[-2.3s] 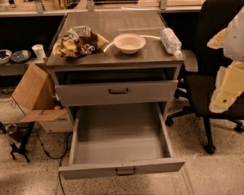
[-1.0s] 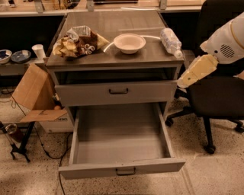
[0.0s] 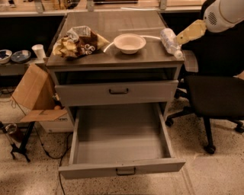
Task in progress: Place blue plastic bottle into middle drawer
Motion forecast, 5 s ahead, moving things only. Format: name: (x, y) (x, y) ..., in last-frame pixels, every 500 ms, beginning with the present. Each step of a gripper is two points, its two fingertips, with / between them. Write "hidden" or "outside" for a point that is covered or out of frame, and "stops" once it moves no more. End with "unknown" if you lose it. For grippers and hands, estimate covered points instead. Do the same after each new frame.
clear plastic bottle with blue-white label: (171, 42) (171, 42) (171, 42) (171, 42) (171, 42) (171, 42) (172, 42) (177, 37) (185, 32) (194, 28) (181, 34)
robot gripper with yellow fingers: (176, 42)/(206, 22) (165, 40)/(197, 24) (155, 39)/(188, 25) (149, 45)/(184, 37) (148, 51)/(184, 45) (152, 56)/(184, 52) (164, 58)/(182, 57) (179, 53)/(188, 52) (189, 52)/(195, 50) (199, 52)/(204, 48) (189, 60)/(193, 55)

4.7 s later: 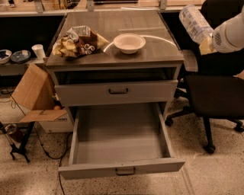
clear plastic bottle with blue-white label: (197, 26) (173, 38) (136, 62) (107, 85) (107, 91) (106, 100) (98, 116) (94, 129) (94, 137) (99, 138) (101, 139)
robot gripper with yellow fingers: (202, 52)/(207, 48) (182, 64)/(186, 59) (154, 84)/(157, 77) (133, 100)/(135, 92) (135, 104)/(136, 94) (131, 113)/(132, 104) (121, 125)/(122, 117) (114, 137)/(116, 130) (111, 147)/(113, 140) (114, 148)/(115, 142) (115, 149)/(116, 143)

